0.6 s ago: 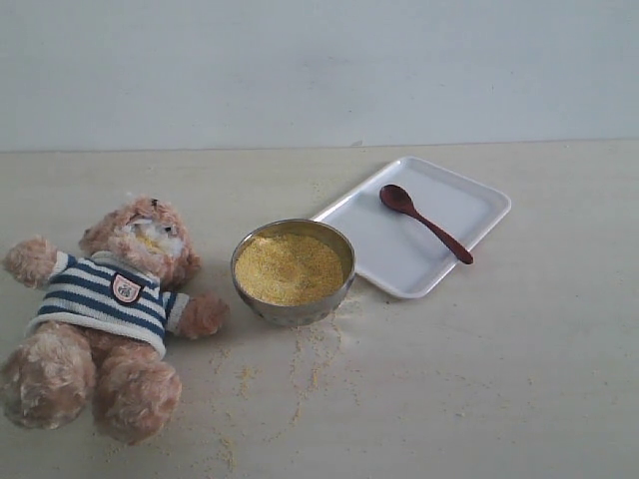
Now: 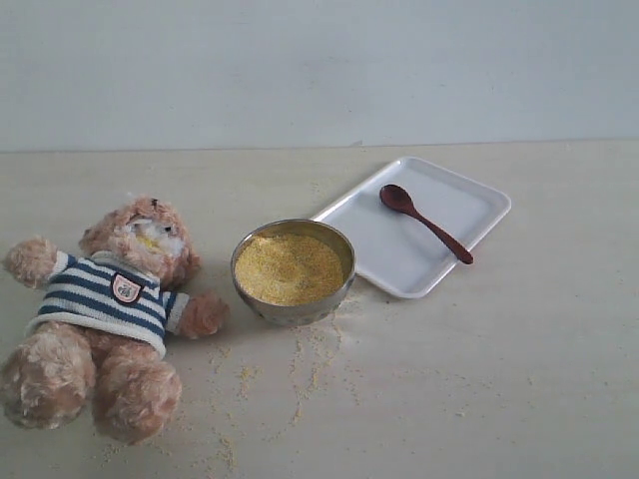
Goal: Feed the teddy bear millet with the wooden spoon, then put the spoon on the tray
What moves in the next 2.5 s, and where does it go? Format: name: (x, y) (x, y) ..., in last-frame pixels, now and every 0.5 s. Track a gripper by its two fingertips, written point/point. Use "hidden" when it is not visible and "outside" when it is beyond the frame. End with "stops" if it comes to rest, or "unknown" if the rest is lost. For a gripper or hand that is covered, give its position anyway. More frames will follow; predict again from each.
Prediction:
robot's right gripper: outside outside outside outside/(310, 43) outside outside

